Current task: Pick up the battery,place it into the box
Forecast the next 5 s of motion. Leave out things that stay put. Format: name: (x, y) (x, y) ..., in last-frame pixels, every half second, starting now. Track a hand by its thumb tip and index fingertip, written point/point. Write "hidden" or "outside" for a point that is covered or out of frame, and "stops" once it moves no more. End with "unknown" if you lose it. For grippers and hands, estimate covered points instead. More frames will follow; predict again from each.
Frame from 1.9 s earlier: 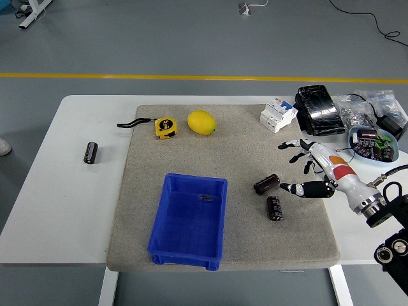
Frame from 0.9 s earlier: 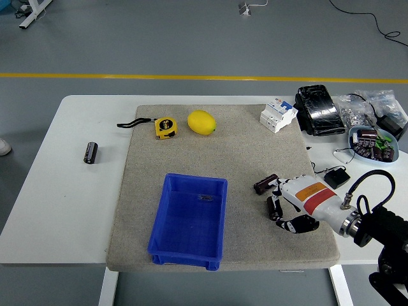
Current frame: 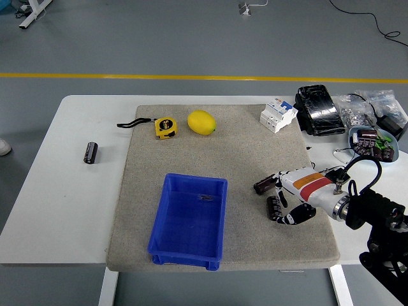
black cylindrical battery: (274, 208) (274, 208) (274, 208) (272, 208) (270, 209) (270, 201) (230, 191) (197, 215) (198, 245) (200, 251) (200, 251)
white five-fingered robot hand: (277, 220)/(279, 197) (277, 222)/(277, 197) (274, 221)/(275, 197) (274, 219)/(273, 196) (273, 221)/(271, 197) (272, 214)/(271, 189) (236, 206)/(233, 179) (204, 229)/(198, 201) (199, 223)/(192, 181) (235, 205)/(226, 171) (262, 192)/(252, 172)

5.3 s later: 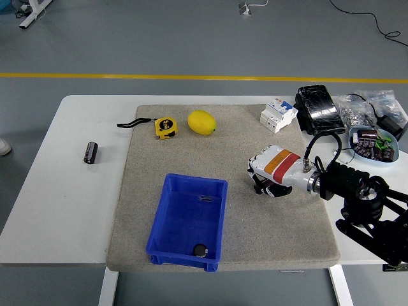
dark brown cylindrical battery: (266, 184) (266, 184) (266, 184) (267, 183) (268, 181) (260, 176) (228, 184) (189, 213) (186, 224) stops
white five-fingered robot hand: (264, 190)/(252, 177) (270, 190)/(262, 174) (271, 192)/(263, 178) (270, 193)/(261, 179) (272, 191)/(263, 176) (265, 185)/(256, 170) (234, 192)/(223, 178) (196, 218)/(180, 206) (190, 201)/(174, 187) (202, 180)/(183, 157) (215, 179)/(196, 153)

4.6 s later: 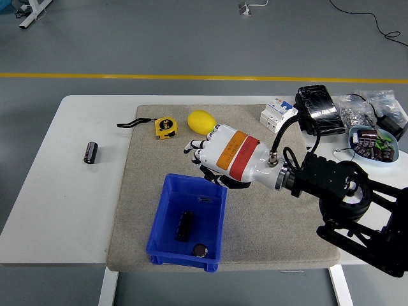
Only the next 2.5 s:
white five-fingered robot hand: (206, 177)/(185, 151) (217, 180)/(198, 153) (227, 181)/(210, 153) (232, 165)/(219, 136) (248, 126)/(247, 91) (254, 112)/(264, 75)

